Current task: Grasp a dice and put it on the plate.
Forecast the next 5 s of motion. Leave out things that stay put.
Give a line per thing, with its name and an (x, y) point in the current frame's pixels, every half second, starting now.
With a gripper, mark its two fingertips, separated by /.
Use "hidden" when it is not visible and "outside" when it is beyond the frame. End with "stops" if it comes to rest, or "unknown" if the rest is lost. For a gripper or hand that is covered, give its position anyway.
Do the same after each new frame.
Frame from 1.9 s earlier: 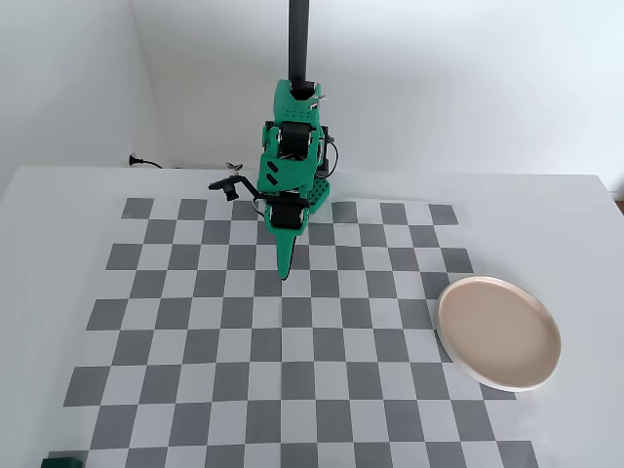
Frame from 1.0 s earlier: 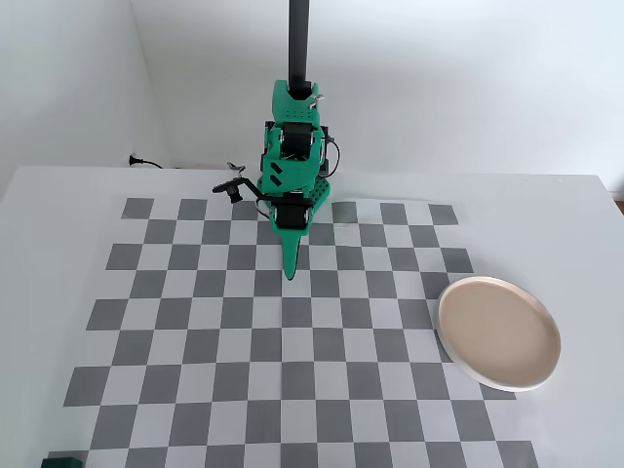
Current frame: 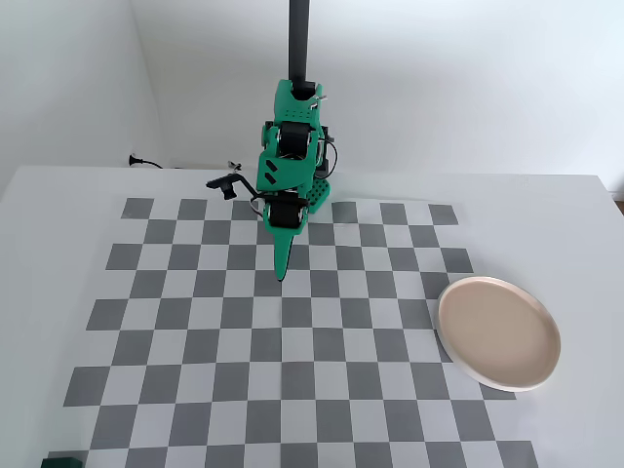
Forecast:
gripper: (278, 282)/(278, 282) (274, 261)/(274, 261) (268, 260)/(268, 260) (259, 245)/(259, 245) (266, 246)/(266, 246) (222, 262)/(222, 262) (148, 287)/(148, 287) (94, 319)/(94, 319) (66, 348)/(87, 366) (61, 378)/(98, 407) (41, 410)/(77, 442)

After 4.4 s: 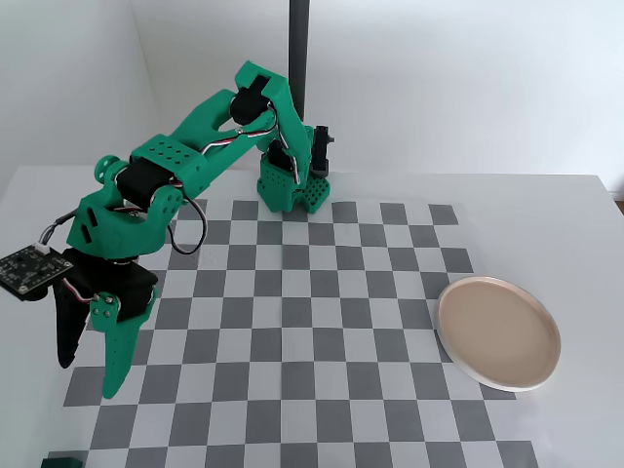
gripper: (66, 370)/(102, 399) (44, 407)/(80, 438) (29, 431)/(67, 465) (18, 432)/outside (11, 434)/outside (22, 445)/outside (40, 453)/outside (40, 446)/outside (27, 453)/outside (27, 456)/outside (33, 461)/outside

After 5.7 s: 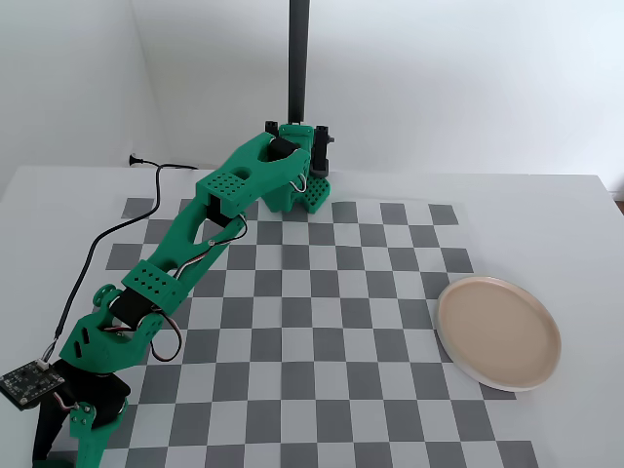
dark green cube: (53, 466) (53, 466) (52, 466) (51, 466) (48, 466) (44, 466) (43, 466) (45, 466) (47, 466) (48, 466) (34, 466)

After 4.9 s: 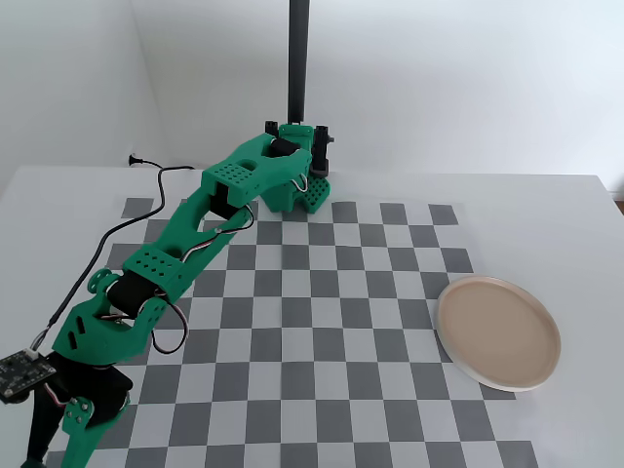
dark green cube: (36, 466) (24, 463) (73, 448) (121, 432) (211, 410) (322, 390) (429, 361) (511, 310) (526, 292) (509, 311) (499, 327)
gripper: outside (21, 464)/outside (46, 439)/(64, 456) (104, 426)/(126, 439) (184, 406)/(213, 414) (312, 394)/(342, 393) (424, 366)/(451, 358) (499, 323)/(517, 310) (519, 299)/(530, 285) (494, 317)/(505, 304) (486, 330)/(504, 315)

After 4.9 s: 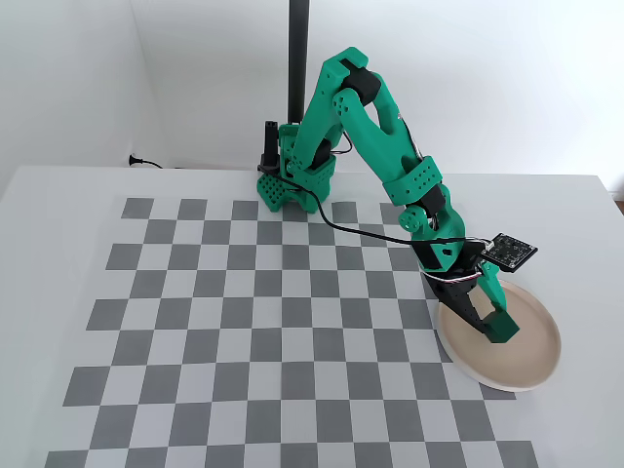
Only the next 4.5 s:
gripper: (486, 330)/(502, 316) (490, 332)/(507, 316) (473, 339)/(486, 331) (417, 331)/(418, 330) (360, 311)/(361, 311) (285, 271)/(286, 271) (264, 276)/(264, 276) (280, 299)/(281, 299) (285, 299)/(285, 299) (289, 285)/(289, 285)

